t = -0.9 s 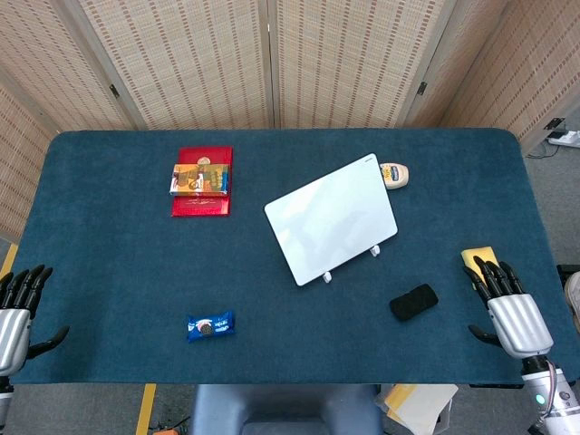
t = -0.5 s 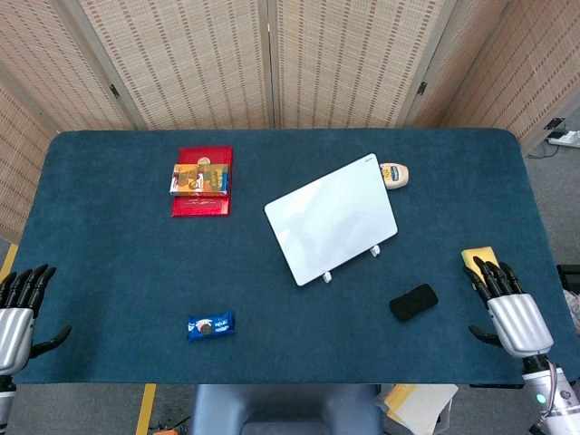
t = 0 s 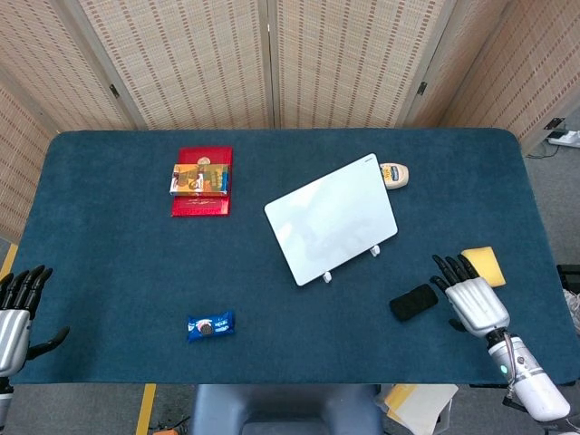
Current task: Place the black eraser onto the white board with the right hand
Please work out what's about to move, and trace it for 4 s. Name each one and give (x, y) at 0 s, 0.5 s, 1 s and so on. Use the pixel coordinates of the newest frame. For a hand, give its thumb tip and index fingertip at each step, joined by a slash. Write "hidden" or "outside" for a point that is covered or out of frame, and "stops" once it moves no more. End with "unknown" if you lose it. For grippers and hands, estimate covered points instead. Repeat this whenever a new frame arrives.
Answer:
black eraser: (413, 302) (413, 302) (414, 303) (413, 299) (392, 268) (345, 225) (332, 213) stops
left robot hand: (69, 327)/(52, 268) (67, 328)/(49, 270) (65, 329)/(47, 270) (64, 328)/(44, 270) (64, 328)/(45, 270) (60, 329)/(38, 270) (58, 330)/(36, 270) (56, 330)/(34, 271) (61, 331)/(40, 272)
right robot hand: (449, 321)/(431, 278) (427, 307)/(415, 276) (414, 292)/(406, 266) (408, 276)/(403, 249) (391, 247)/(392, 218) (349, 205)/(350, 173) (337, 198)/(336, 166) (354, 230)/(339, 190) (401, 287)/(384, 232)

